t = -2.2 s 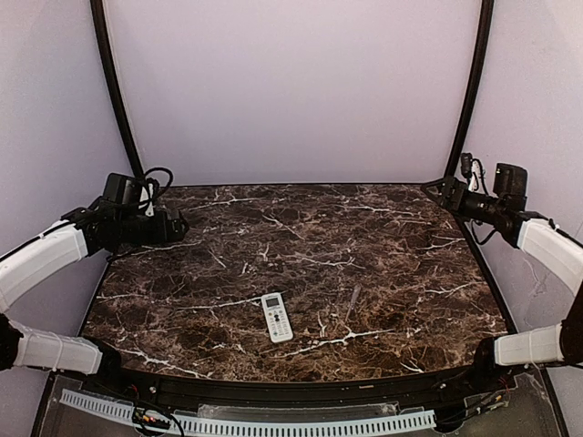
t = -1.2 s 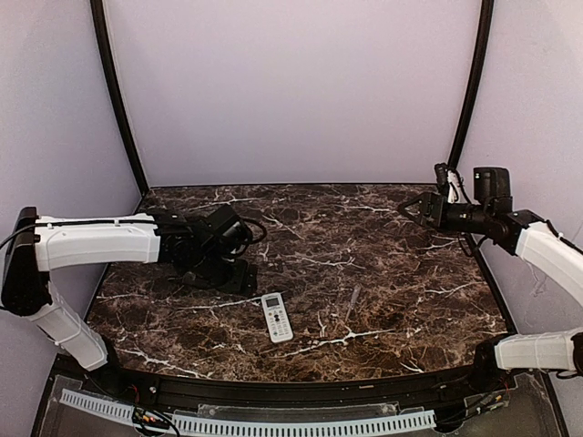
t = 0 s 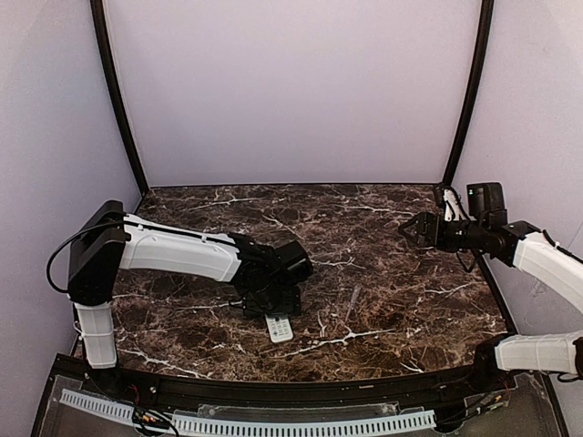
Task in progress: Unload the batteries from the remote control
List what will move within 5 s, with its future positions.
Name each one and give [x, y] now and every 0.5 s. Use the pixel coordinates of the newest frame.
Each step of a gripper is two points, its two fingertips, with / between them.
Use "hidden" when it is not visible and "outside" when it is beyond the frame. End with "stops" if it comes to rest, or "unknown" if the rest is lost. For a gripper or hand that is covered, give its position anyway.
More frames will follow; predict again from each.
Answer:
white remote control: [277, 317] [285, 316] [311, 289] [325, 231] [329, 209] [332, 194] [330, 195] [326, 202] [323, 208] [316, 214] [312, 216]
robot's left gripper: [261, 314]/[294, 311] [275, 316]/[294, 314] [307, 283]/[323, 281] [325, 227]/[335, 226] [330, 201]/[338, 200] [335, 185]/[337, 186] [333, 185]/[333, 188] [322, 193]/[324, 197] [299, 190]/[316, 192] [302, 202]/[316, 202] [308, 204]/[314, 204]
robot's right gripper: [400, 229]/[423, 236] [400, 231]/[423, 237] [401, 224]/[420, 228] [394, 227]/[396, 225] [365, 237]/[362, 230] [326, 227]/[323, 217] [314, 222]/[312, 215] [310, 230]/[312, 222] [315, 238]/[324, 225] [311, 248]/[321, 233] [312, 245]/[327, 225]

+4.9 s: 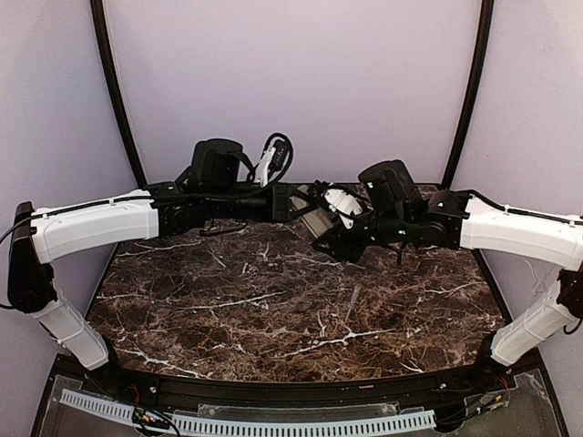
white remote control: [313, 216] [306, 207] [303, 185] [300, 180] [296, 180] [301, 195] [309, 215] [313, 223] [311, 224] [309, 228] [307, 230]
grey battery cover: [322, 226] [316, 216] [316, 192] [312, 187] [308, 187] [314, 200] [324, 216] [327, 223] [325, 223] [323, 227] [321, 228]
robot's left gripper: [308, 204]/[314, 204] [297, 192]/[302, 191] [290, 172]/[292, 171] [290, 168]/[290, 167] [284, 168]/[284, 167] [274, 185]/[283, 187] [279, 212]/[277, 221] [292, 228]/[289, 231] [297, 227]/[295, 229] stops
robot's right gripper: [313, 245]/[326, 228] [340, 212]/[357, 201] [334, 203]/[332, 205] [319, 181]/[315, 183] [309, 182]/[308, 183] [312, 203]/[310, 202] [326, 218]/[324, 217] [327, 221]/[325, 220] [323, 220]/[321, 219] [321, 224]/[319, 223] [343, 189]/[356, 185]

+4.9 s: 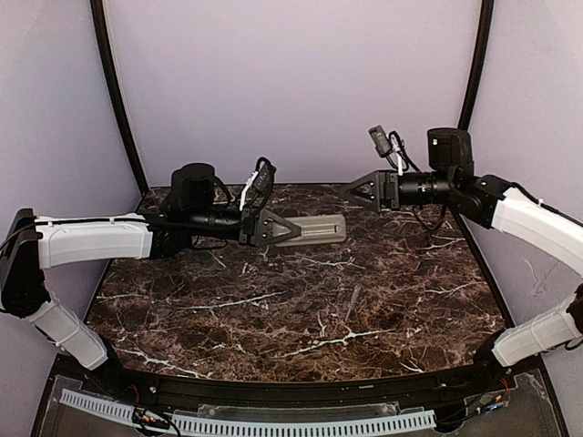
robot's left gripper: [297, 231]/[299, 232] [297, 230]/[300, 229] [300, 232]/[304, 230] [306, 235]/[311, 232] stops
robot's right gripper: [338, 194]/[350, 190] [357, 188]/[379, 189] [333, 205]/[360, 206] [321, 213]/[348, 214] [315, 217]/[341, 218] [314, 216]/[340, 217] [312, 213]/[337, 215] [309, 215]/[333, 218] [314, 213]/[340, 214] stops

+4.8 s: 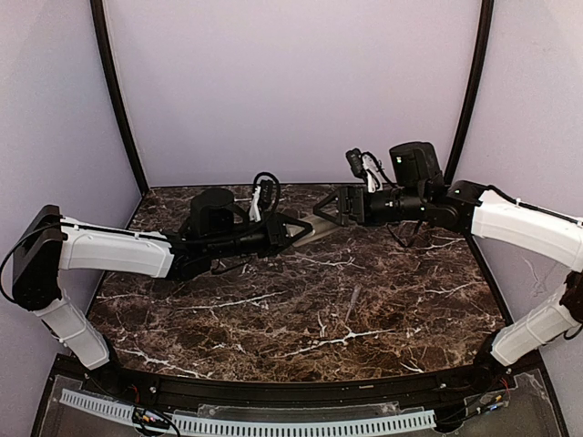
white remote control: [311, 229] [310, 230] [306, 235] [305, 238] [305, 238] [305, 237] [305, 234] [304, 231] [303, 231] stops
robot's left gripper: [307, 231]/[310, 228] [307, 232]/[310, 229] [304, 234]/[308, 231] [302, 238]/[306, 235] [302, 240]/[306, 237] [303, 238]/[307, 235] [302, 237]/[305, 235] [300, 233]/[303, 231] [298, 233]/[301, 232] stops
robot's right gripper: [314, 211]/[340, 213] [313, 214]/[338, 217] [307, 219]/[334, 221] [306, 222]/[330, 226] [313, 222]/[332, 229] [318, 218]/[332, 226] [323, 220]/[333, 227] [328, 217]/[332, 222] [330, 221]/[330, 224] stops

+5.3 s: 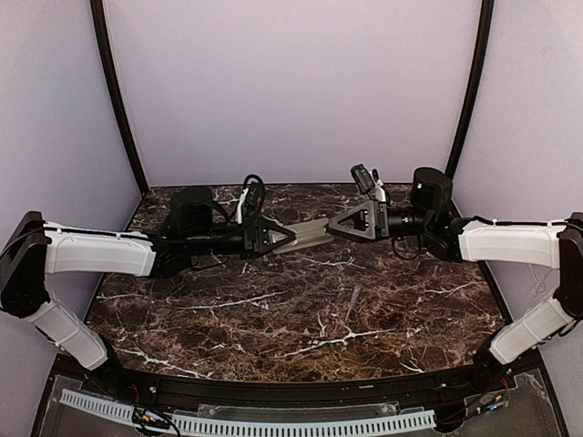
white remote control: [298, 236] [298, 236] [297, 239] [296, 243] [296, 246] [295, 249] [294, 251] [292, 250] [292, 253] [292, 264] [290, 289]
grey battery cover: [311, 231] [311, 232] [310, 236] [309, 239] [308, 243] [308, 246] [303, 251] [290, 307] [280, 353] stops
robot's left gripper: [292, 239]/[295, 236] [292, 239]/[294, 237] [292, 243]/[294, 241] [290, 246]/[293, 244] [289, 249]/[291, 247] [289, 251]/[291, 249] [287, 254]/[290, 252] [286, 251]/[289, 250] [286, 251]/[289, 249] [287, 268]/[290, 266] [283, 289]/[287, 287]
robot's right gripper: [329, 226]/[326, 231] [331, 225]/[325, 231] [330, 228]/[324, 235] [329, 230]/[324, 238] [326, 233]/[323, 242] [324, 234]/[322, 244] [322, 235]/[321, 247] [316, 247]/[310, 256] [314, 247]/[309, 257] [318, 240]/[329, 244] [332, 244]/[354, 248]

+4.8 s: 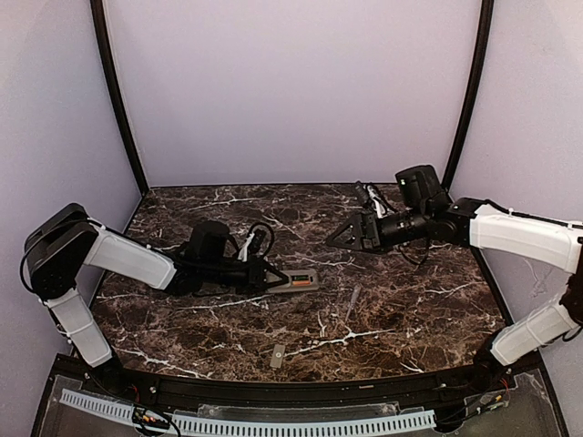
white remote control: [290, 281] [290, 295] stops
thin clear-handled screwdriver: [353, 302] [353, 302] [353, 302] [353, 302] [353, 302] [353, 302] [353, 302] [353, 302] [353, 303] [359, 297] [355, 257]
robot's left gripper: [283, 282]/[287, 280] [283, 299]/[287, 296] [273, 305]/[286, 300] [267, 297]/[285, 293] [244, 287]/[272, 289] [245, 271]/[274, 282] [242, 269]/[269, 281] [239, 273]/[265, 286] [242, 272]/[267, 285] [248, 271]/[271, 284] [269, 261]/[290, 272]
robot's right gripper: [328, 242]/[347, 245] [334, 246]/[358, 249] [335, 252]/[361, 254] [335, 257]/[362, 258] [340, 265]/[370, 266] [333, 283]/[366, 282] [344, 290]/[369, 289] [346, 289]/[363, 288] [351, 291]/[361, 290] [356, 283]/[360, 283] [354, 228]/[358, 229]

